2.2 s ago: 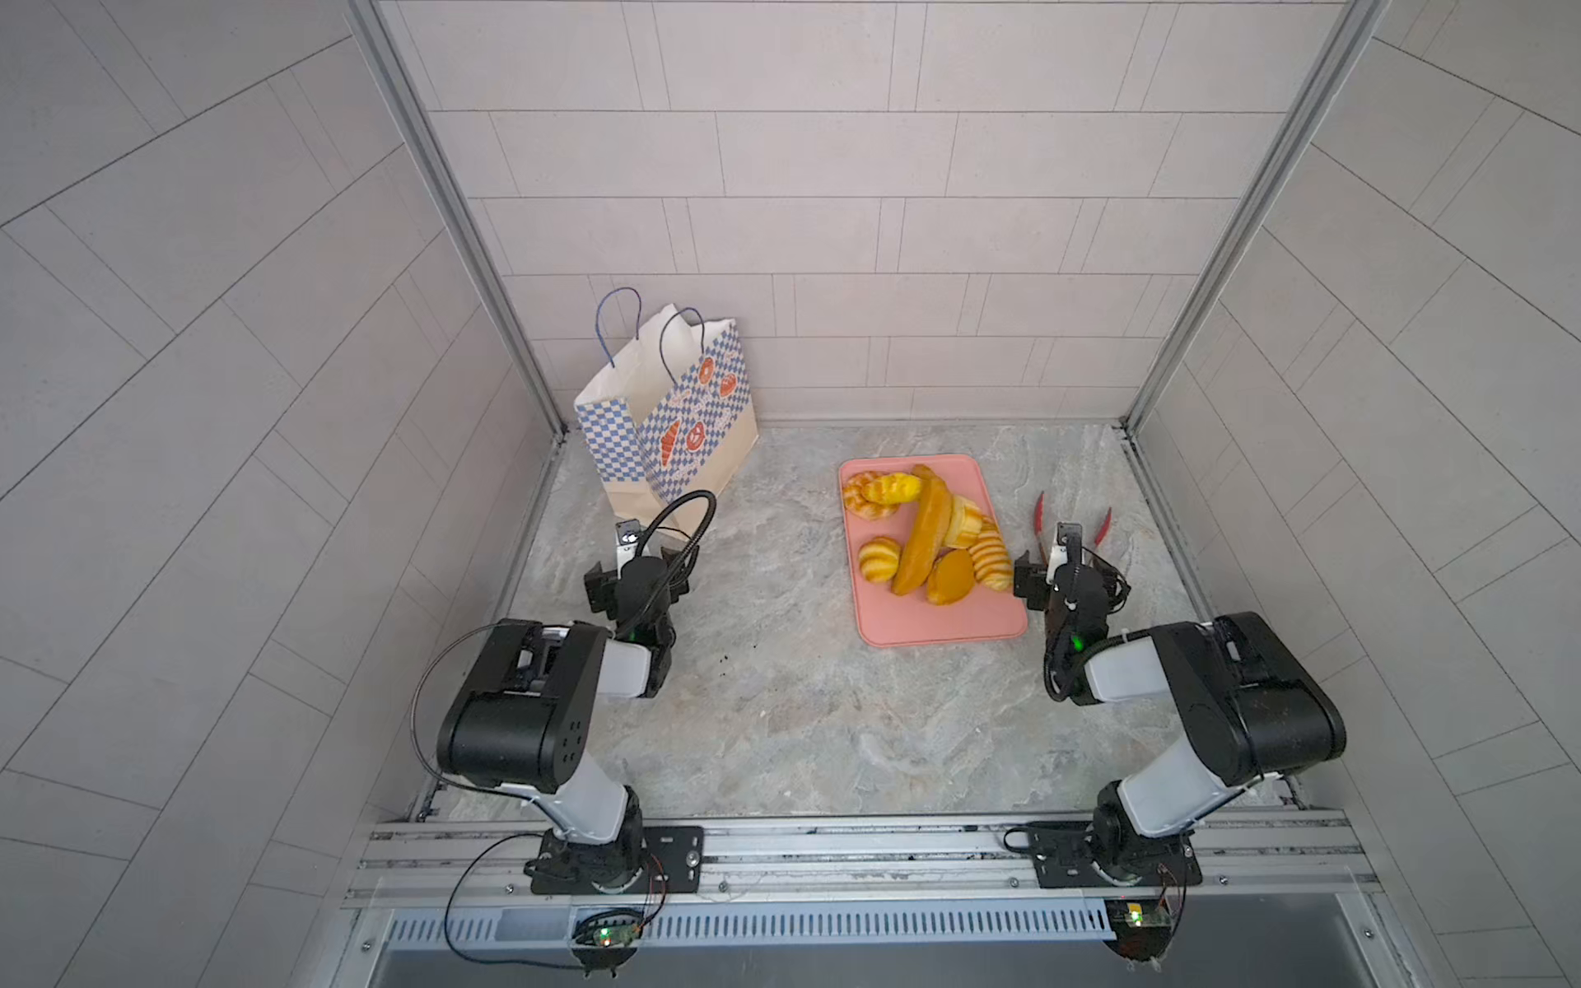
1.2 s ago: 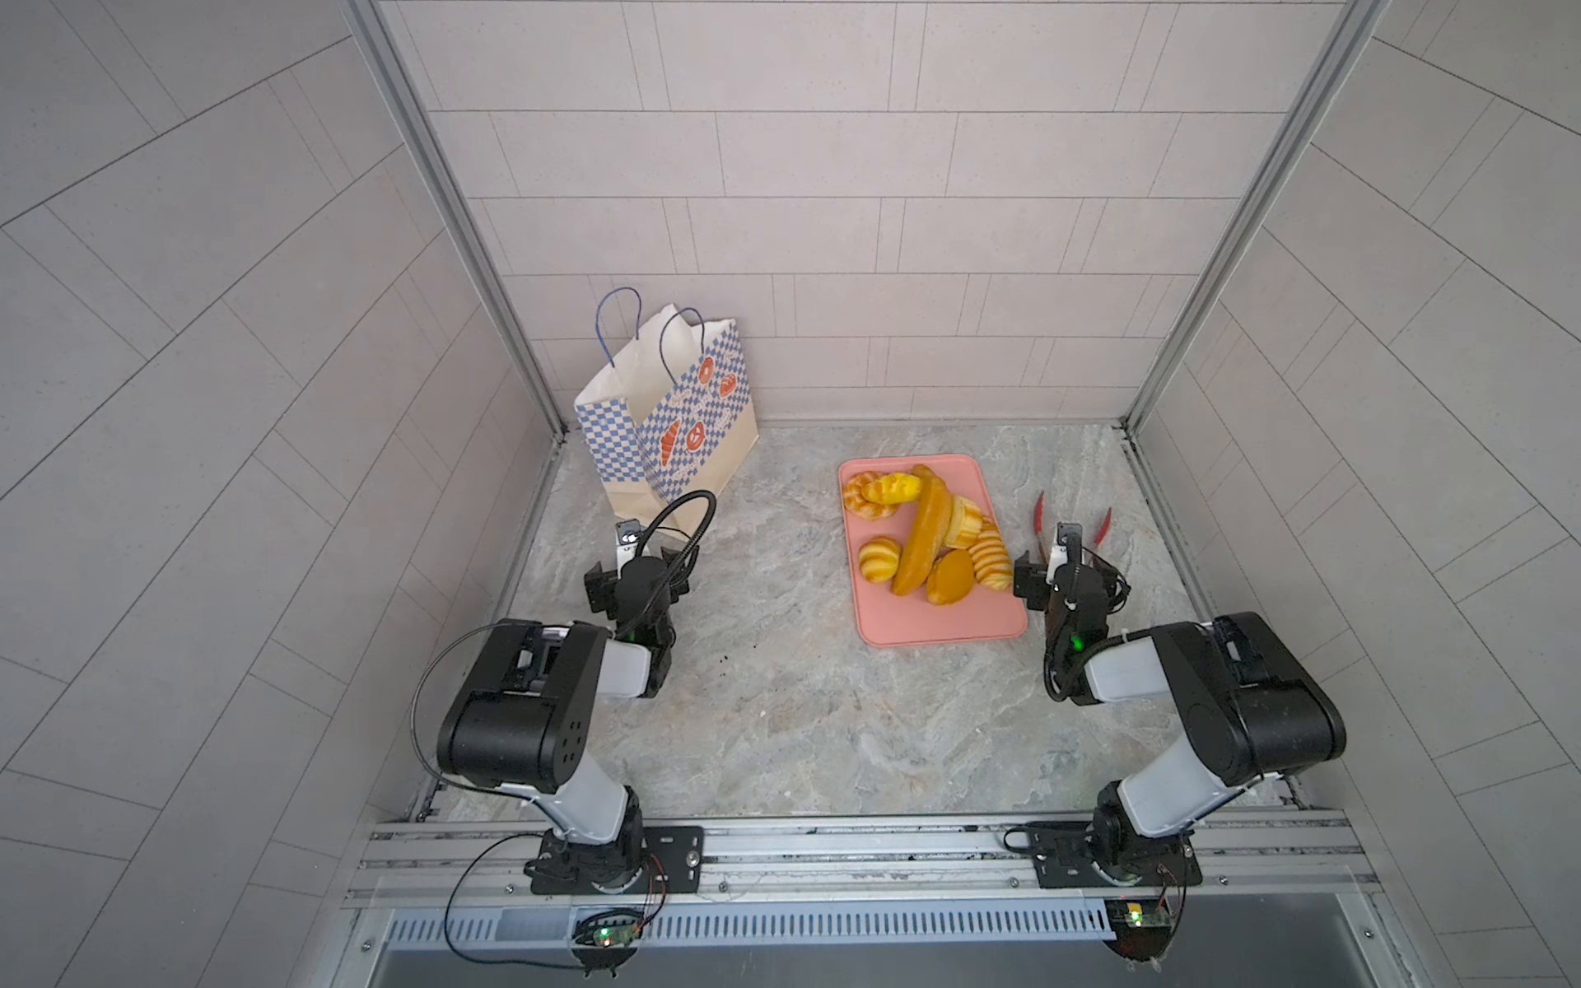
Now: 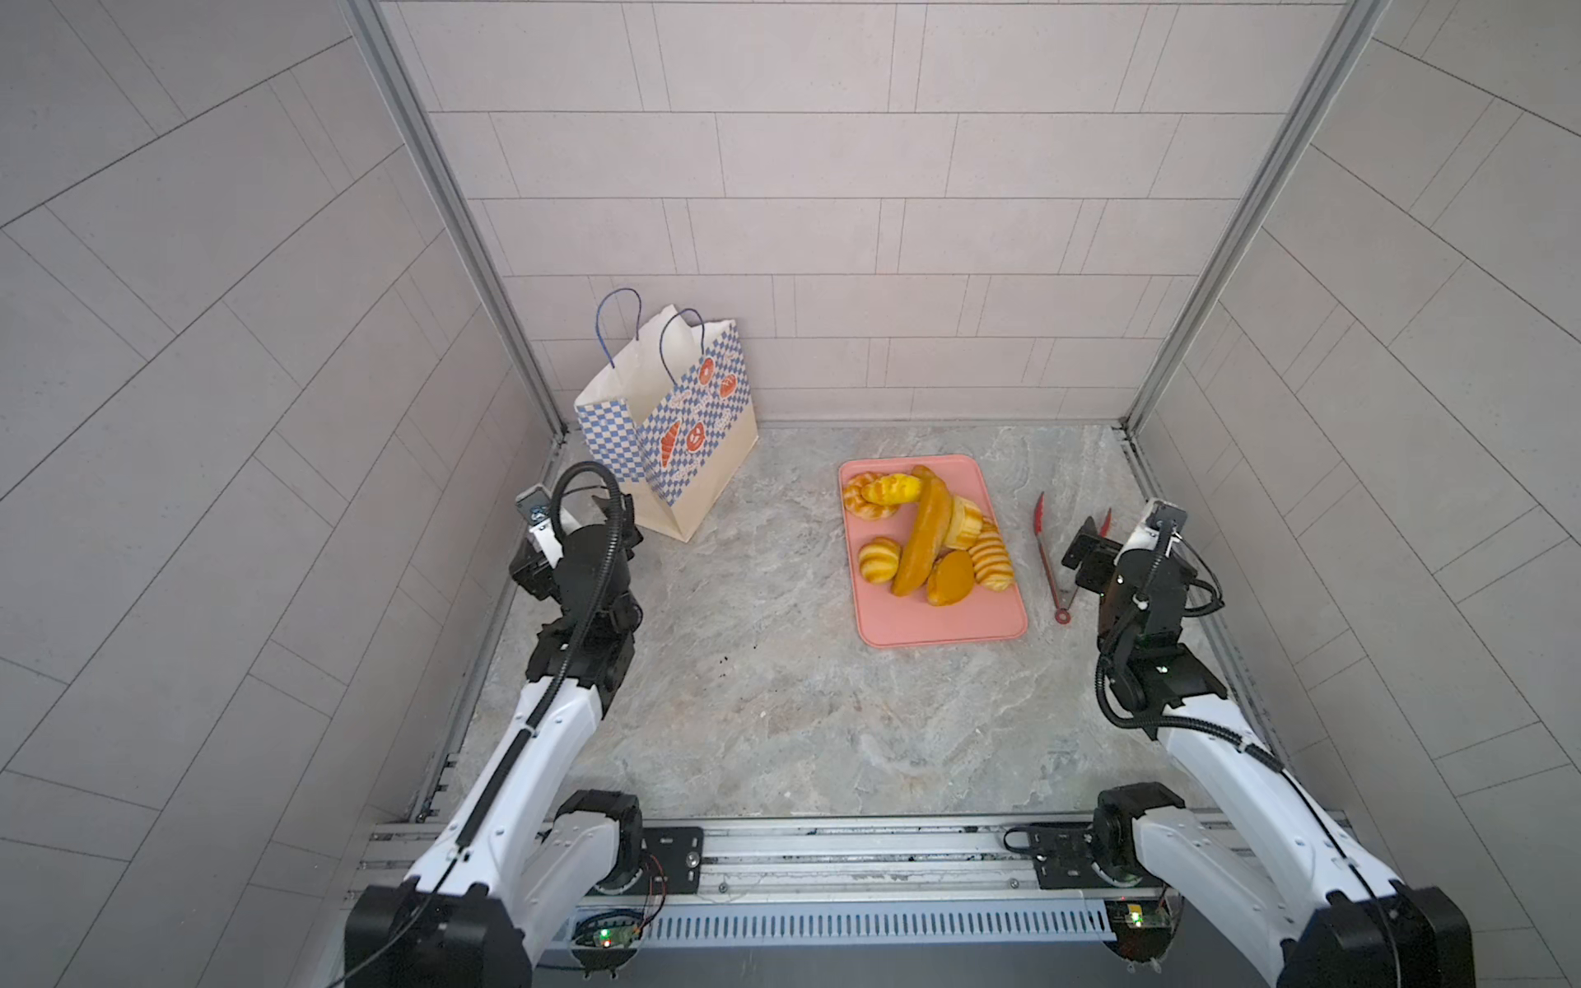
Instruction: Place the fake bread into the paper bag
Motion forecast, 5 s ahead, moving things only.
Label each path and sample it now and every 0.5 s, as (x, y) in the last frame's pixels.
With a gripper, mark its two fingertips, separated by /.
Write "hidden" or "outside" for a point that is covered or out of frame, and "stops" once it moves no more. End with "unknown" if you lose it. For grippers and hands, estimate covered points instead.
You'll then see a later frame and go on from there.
checkered paper bag: (669, 430) (669, 430) (669, 430) (669, 430) (669, 430) (671, 429) (676, 432) (675, 467) (692, 508) (725, 534) (753, 551)
left gripper: (553, 531)/(625, 514) (556, 467)/(604, 475) (564, 408)/(594, 435) (587, 370)/(608, 399) (613, 363)/(623, 386) (620, 373)/(625, 383) (620, 383)/(625, 393) (621, 427)/(626, 437) (626, 485)/(631, 495) (652, 522)/(657, 532) (680, 531)/(688, 542)
right gripper: (1087, 519)/(1146, 534) (1074, 528)/(1122, 532) (1039, 533)/(1079, 526) (962, 532)/(997, 516) (905, 532)/(942, 515) (899, 529)/(937, 511) (933, 533)/(961, 512) (991, 554)/(1003, 519) (1005, 571)/(1014, 533) stops

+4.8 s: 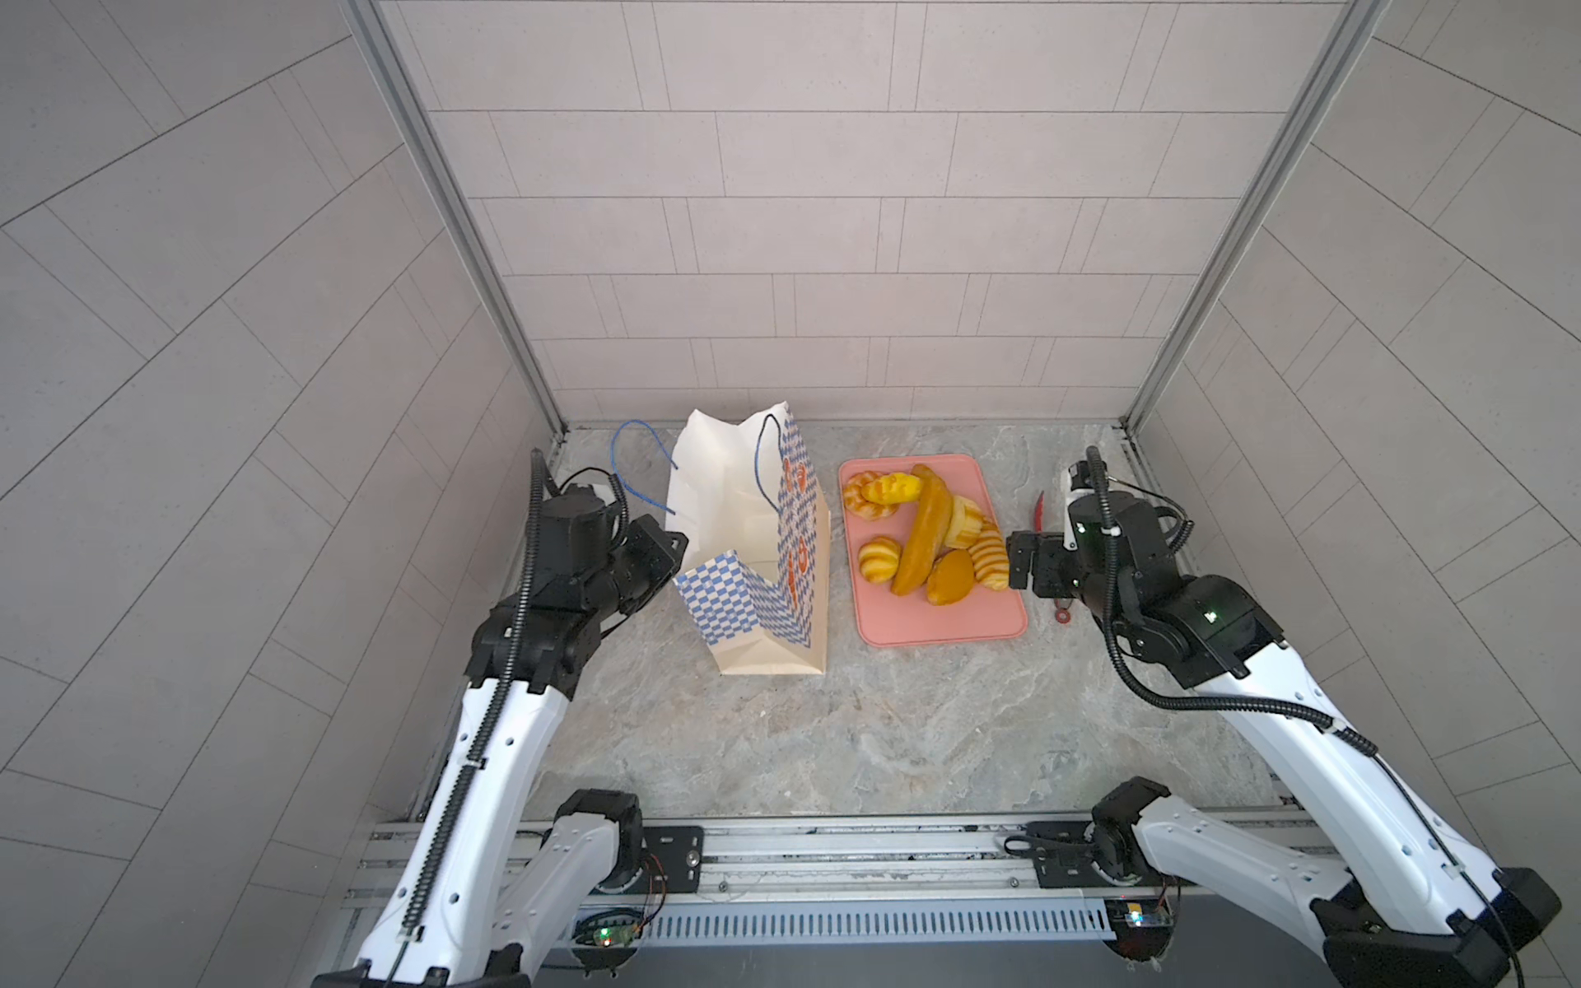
left gripper: (679, 536)/(684, 546) (682, 521)/(695, 535) (656, 504)/(679, 538) (648, 527)/(662, 575) (663, 552)/(672, 604) (676, 564)/(681, 615) (679, 565)/(684, 615) (682, 566)/(687, 615) (682, 565)/(687, 614) (681, 560)/(686, 610) (679, 544)/(684, 596)
right gripper: (1010, 576)/(1018, 536) (1013, 573)/(1020, 534) (1009, 567)/(1024, 527) (1038, 559)/(1079, 535) (1041, 562)/(1092, 552) (1037, 565)/(1091, 561) (1034, 562)/(1090, 561) (1034, 561)/(1088, 561) (1041, 561)/(1083, 561) (1055, 559)/(1082, 558) (1065, 540)/(1093, 535)

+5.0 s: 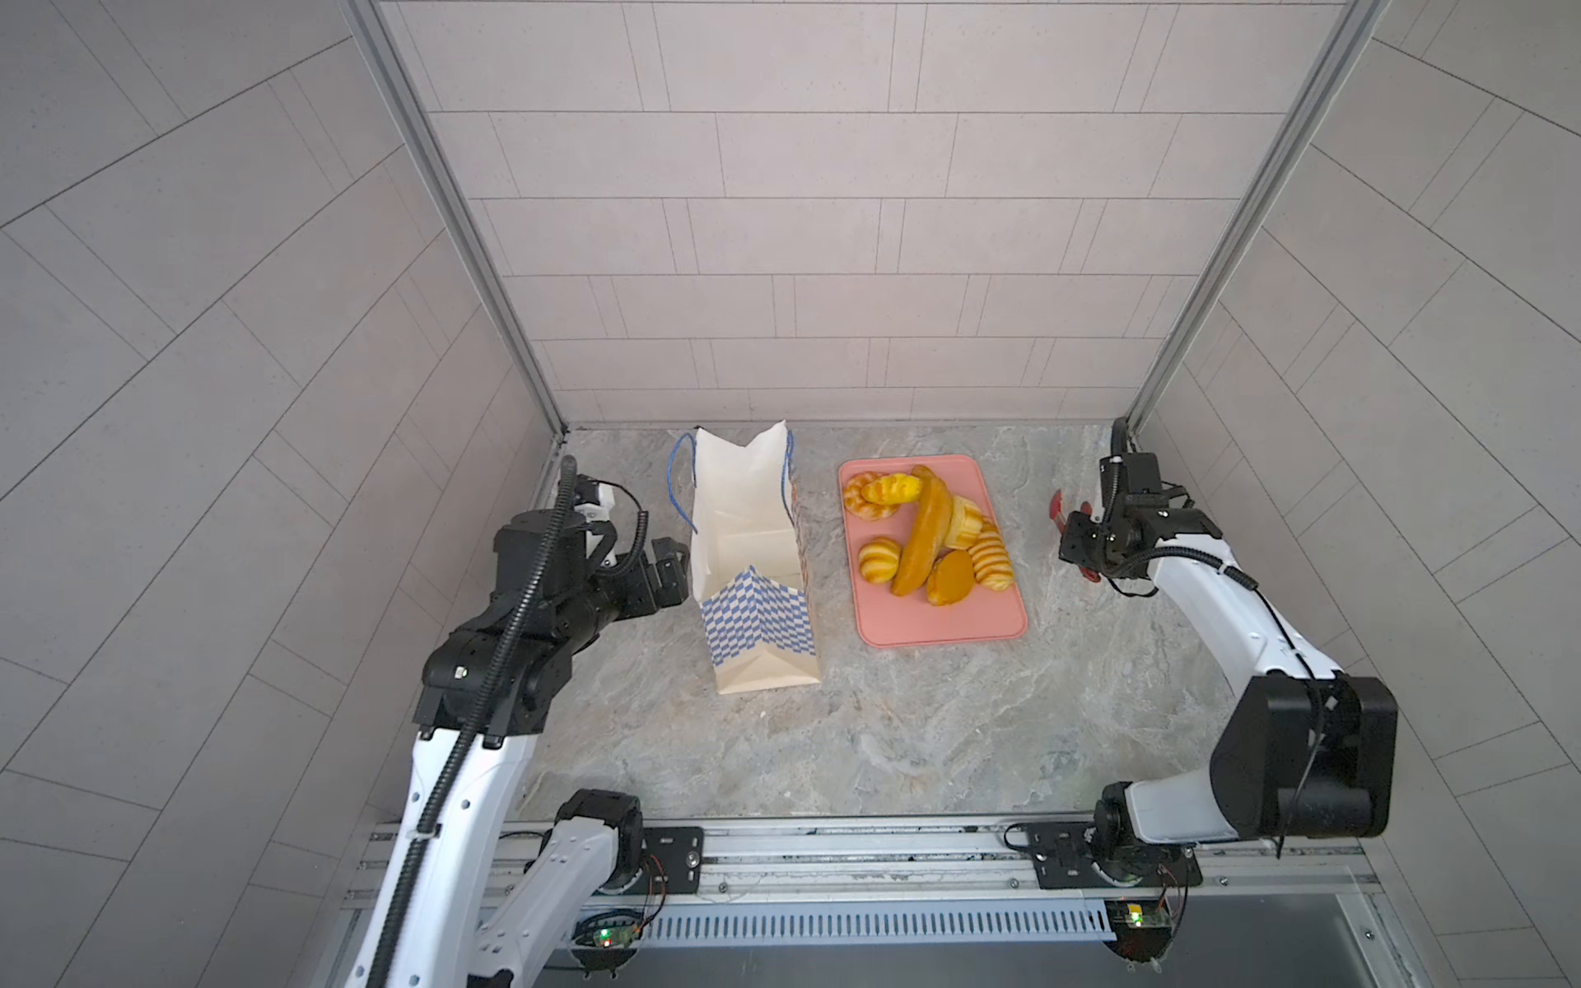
red tongs: (1080, 534) (1052, 517) (1013, 519) (1013, 540) (1020, 539) (1009, 541) (1004, 541) (1001, 537) (1004, 532) (1014, 527) (1028, 504)
yellow ring-shaped bread: (963, 524) (963, 524) (963, 524) (963, 524) (963, 524) (963, 524) (963, 524) (963, 524) (963, 516) (967, 505) (978, 471)
left gripper: (679, 546)/(684, 598) (674, 515)/(681, 569) (667, 484)/(677, 538) (676, 486)/(686, 536) (695, 496)/(705, 538) (704, 515)/(711, 552) (702, 528)/(707, 547) stops
right gripper: (1067, 541)/(1094, 536) (1041, 534)/(1073, 524) (1010, 541)/(1040, 526) (1008, 555)/(1035, 542) (1015, 551)/(1042, 539) (1004, 553)/(1031, 541) (999, 551)/(1026, 539) (998, 549)/(1020, 538) (1003, 545)/(1021, 535) (1013, 542)/(1032, 532) (1023, 520)/(1043, 510)

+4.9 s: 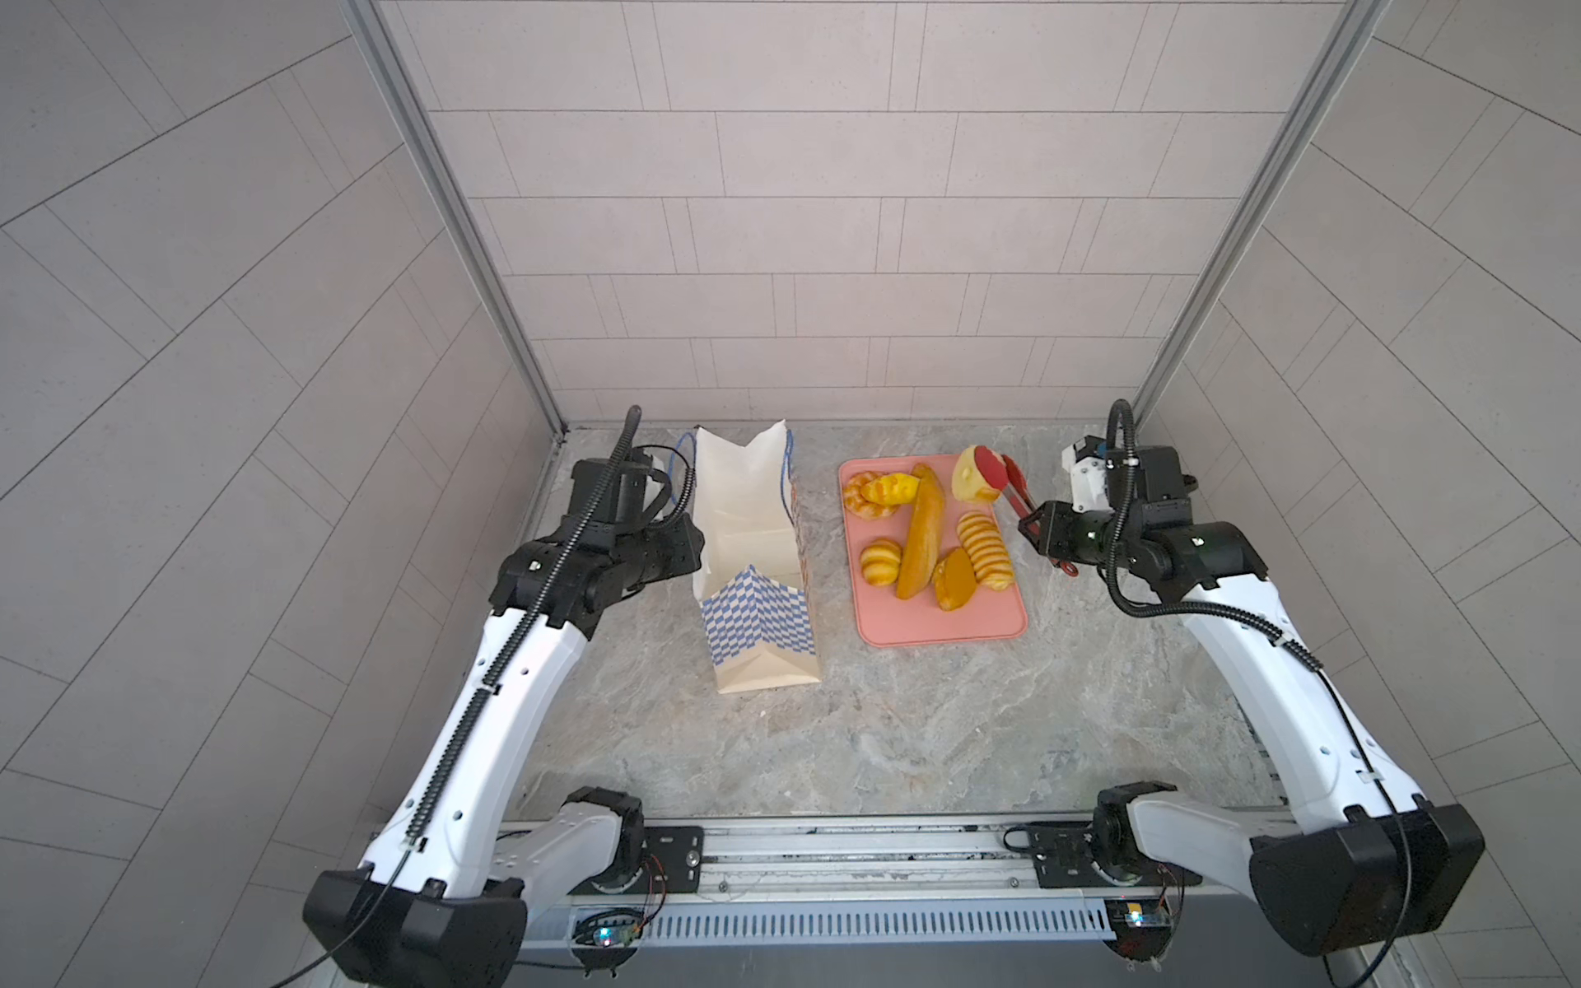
red tongs: (1028, 509) (1030, 474) (1000, 452) (933, 453) (861, 464) (835, 481) (823, 498) (827, 521) (827, 521) (831, 516) (842, 499)
yellow ring-shaped bread: (978, 477) (973, 432) (929, 400) (847, 399) (767, 416) (747, 440) (747, 464) (758, 496) hidden hidden hidden
right gripper: (1023, 524)/(1043, 514) (1025, 496)/(1047, 487) (1000, 482)/(1025, 472) (940, 484)/(964, 473) (875, 498)/(896, 480) (848, 515)/(868, 497) (838, 530)/(857, 513) (839, 551)/(860, 531) (835, 556)/(867, 529) (838, 551)/(870, 525) (847, 531)/(882, 511)

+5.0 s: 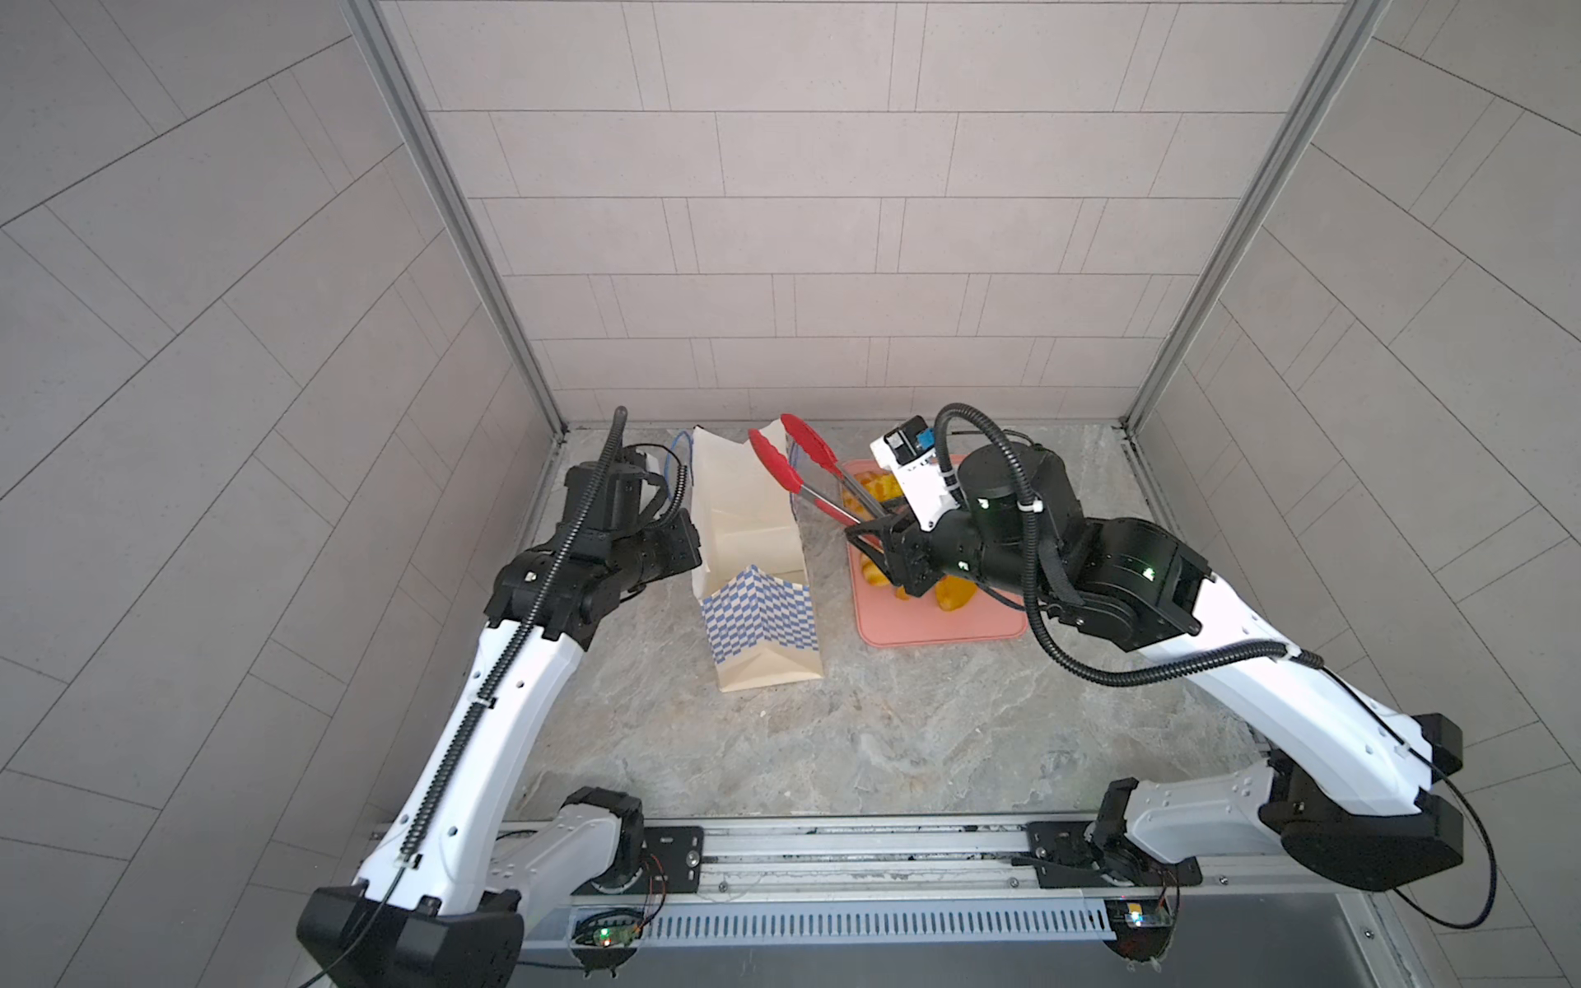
red tongs: (842, 499) (897, 447) (954, 432) (993, 458) (987, 498) (975, 510) (968, 517) (962, 524) (959, 524) (964, 515) (974, 509)
right gripper: (847, 531)/(882, 511) (902, 494)/(941, 479) (946, 472)/(986, 462) (983, 487)/(1016, 475) (980, 515)/(1010, 502) (967, 523)/(997, 511) (960, 528)/(990, 515) (953, 532)/(983, 520) (951, 532)/(975, 521) (958, 526)/(979, 516) (969, 522)/(989, 512)

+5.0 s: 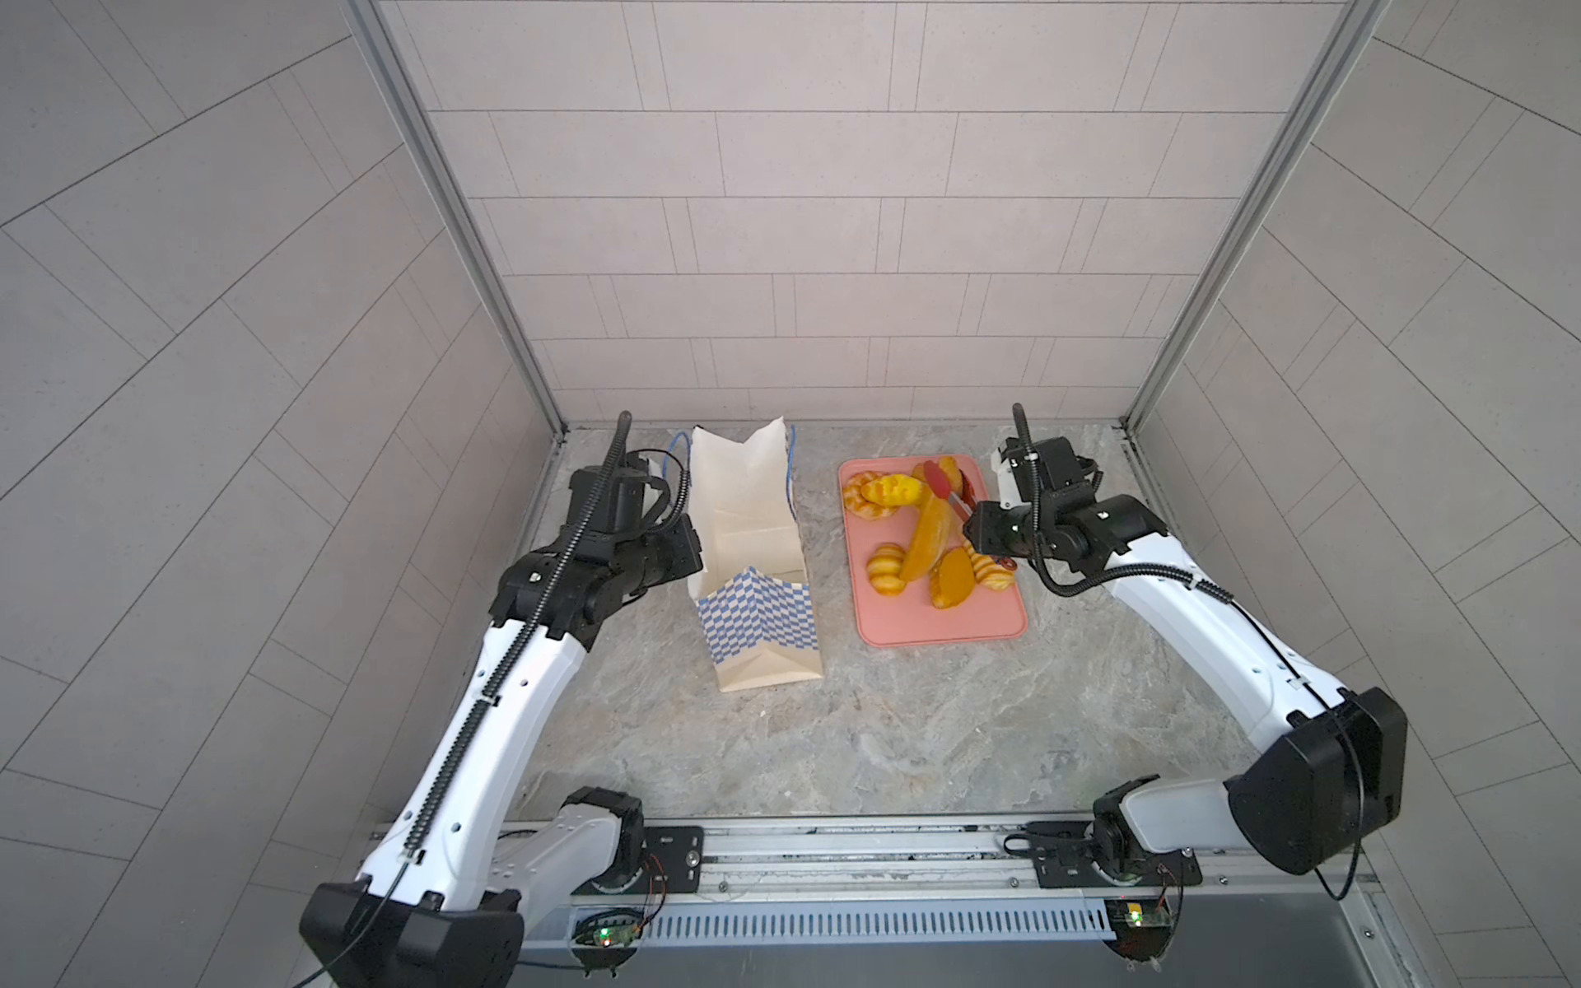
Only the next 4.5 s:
red tongs: (973, 511) (987, 479) (996, 440) (993, 400) (976, 356) (914, 362) (840, 408) (821, 452) (816, 465) (810, 479)
long baguette: (931, 519) (938, 479) (941, 432) (931, 383) (907, 331) (832, 337) (767, 393) (754, 439) (754, 460) (754, 481)
right gripper: (968, 524)/(988, 514) (981, 497)/(1002, 488) (988, 464)/(1013, 454) (986, 432)/(1010, 425) (973, 400)/(1000, 393) (916, 408)/(948, 397) (849, 448)/(879, 432) (827, 484)/(859, 465) (823, 499)/(857, 479) (819, 513)/(855, 493)

